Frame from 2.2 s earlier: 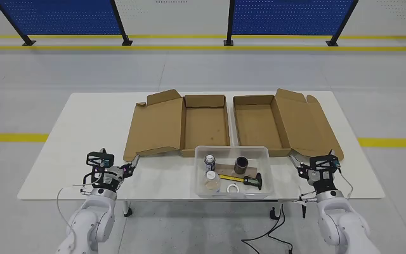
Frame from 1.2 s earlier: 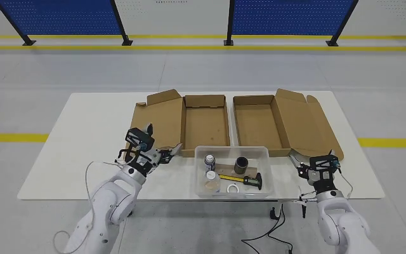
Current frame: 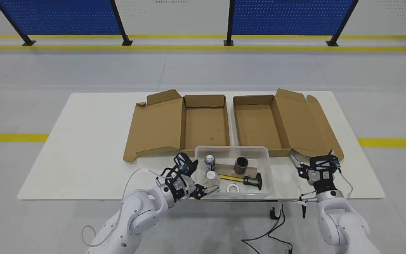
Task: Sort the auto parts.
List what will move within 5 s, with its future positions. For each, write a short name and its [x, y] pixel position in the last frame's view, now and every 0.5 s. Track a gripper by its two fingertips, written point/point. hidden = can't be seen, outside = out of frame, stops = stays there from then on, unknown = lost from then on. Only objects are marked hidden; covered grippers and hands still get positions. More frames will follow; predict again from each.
clear plastic bottle: [212, 182] [212, 182] [219, 180] [243, 180] stops
robot's left gripper: [196, 160]/[219, 190] [203, 162]/[222, 187] [213, 168]/[220, 177] [214, 166]/[222, 177] [209, 156]/[231, 191] [211, 152]/[233, 188] [238, 146]/[255, 182] [237, 157]/[253, 188] [235, 163]/[249, 188] [236, 168]/[246, 187] [235, 168]/[246, 191]

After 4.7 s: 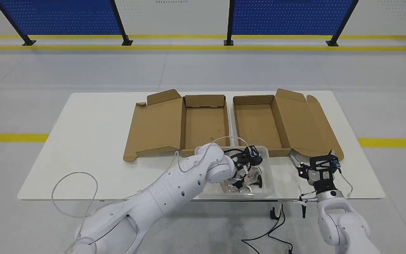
clear plastic bottle: [240, 179] [240, 179] [240, 179] [241, 179] [242, 179] [241, 172] [239, 159] [240, 157] [236, 157] [229, 143] [221, 129]
robot's left gripper: [235, 168]/[245, 189] [235, 169]/[245, 191] [235, 171]/[244, 189] [236, 171]/[245, 190] [236, 169]/[245, 188] [238, 163]/[248, 183] [231, 149]/[243, 169] [232, 150]/[246, 171] [227, 149]/[242, 170] [222, 138]/[238, 158] [217, 114]/[234, 130]

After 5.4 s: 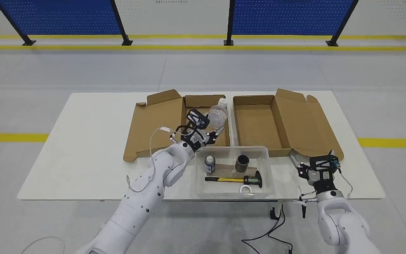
clear plastic bottle: [216, 117] [207, 120] [203, 123] [200, 125] [198, 125] [197, 126] [196, 131] [195, 136] stops
robot's left gripper: [208, 115]/[224, 128] [199, 119]/[215, 131] [195, 121]/[211, 132] [192, 126]/[208, 135] [190, 123]/[206, 132] [190, 126]/[206, 134] [190, 126]/[206, 134] [182, 125]/[208, 140] [181, 119]/[209, 135] [184, 130]/[212, 150] [204, 150]/[228, 177]

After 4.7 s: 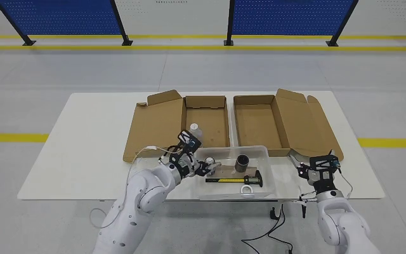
small dark can with white cap: [210, 166] [210, 166] [210, 166] [211, 167] [212, 168] [214, 169] [215, 168] [216, 165] [218, 162] [219, 158] [223, 146]
robot's left gripper: [195, 142]/[221, 166] [205, 151]/[229, 177] [202, 151]/[225, 176] [209, 154]/[226, 174] [209, 156]/[226, 175] [212, 161]/[224, 175] [213, 162]/[223, 172] [220, 155]/[229, 167] [225, 162]/[234, 178] [222, 156]/[231, 172] [221, 128]/[231, 141]

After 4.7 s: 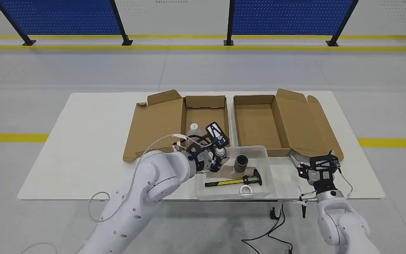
small dark can with white cap: [219, 156] [226, 139] [227, 135] [223, 136] [220, 138] stops
robot's left gripper: [219, 145]/[228, 159] [226, 125]/[235, 137] [227, 126]/[235, 137] [222, 128]/[231, 138] [218, 131]/[227, 140] [218, 131]/[227, 141] [217, 131]/[229, 142] [214, 124]/[234, 143] [227, 126]/[252, 153] [229, 158]/[255, 188] [228, 159]/[254, 189]

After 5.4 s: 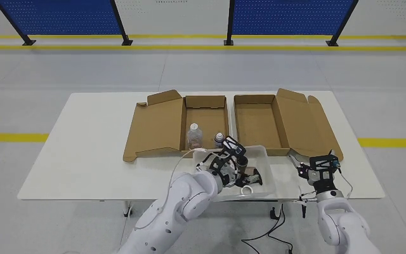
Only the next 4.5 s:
robot's left gripper: [229, 152]/[259, 179] [225, 155]/[261, 168] [222, 159]/[256, 167] [220, 157]/[254, 162] [221, 161]/[250, 160] [226, 161]/[246, 160] [226, 161]/[243, 160] [226, 163]/[243, 162] [230, 165]/[240, 165] [232, 165]/[233, 165]

